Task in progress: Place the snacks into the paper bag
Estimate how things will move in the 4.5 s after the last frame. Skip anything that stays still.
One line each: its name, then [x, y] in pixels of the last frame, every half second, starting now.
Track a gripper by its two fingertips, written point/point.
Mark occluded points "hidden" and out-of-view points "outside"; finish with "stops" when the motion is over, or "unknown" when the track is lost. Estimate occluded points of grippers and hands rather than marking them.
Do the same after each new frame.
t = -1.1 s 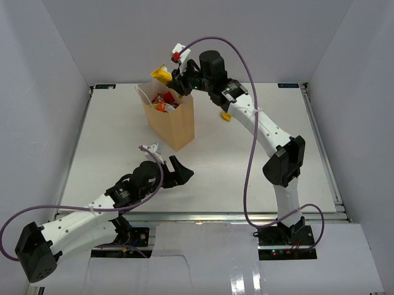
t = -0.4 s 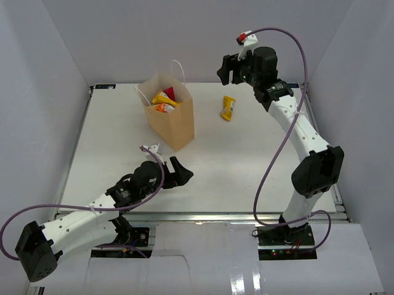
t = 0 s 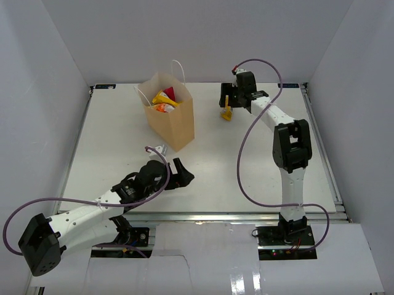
yellow snack bar: [228, 108] [228, 108] [228, 108] [231, 129] [227, 152] [222, 164] [215, 166] [191, 115] [175, 94] [178, 101]
robot's left gripper: [177, 178]/[193, 176] [177, 180]/[194, 177] [179, 178]/[196, 175] [186, 168]/[201, 164] [201, 161]/[213, 152] [208, 161]/[216, 152] [211, 158]/[213, 156] [185, 109]/[187, 107] [162, 73]/[167, 70] [156, 86]/[176, 86]
robot's right gripper: [220, 103]/[235, 103] [221, 104]/[234, 105] [229, 108]/[232, 109] [233, 125]/[234, 125] [224, 159]/[225, 158] [217, 165]/[218, 164] [214, 168]/[217, 156] [236, 152]/[240, 136] [241, 158]/[247, 143] [255, 146]/[270, 135]

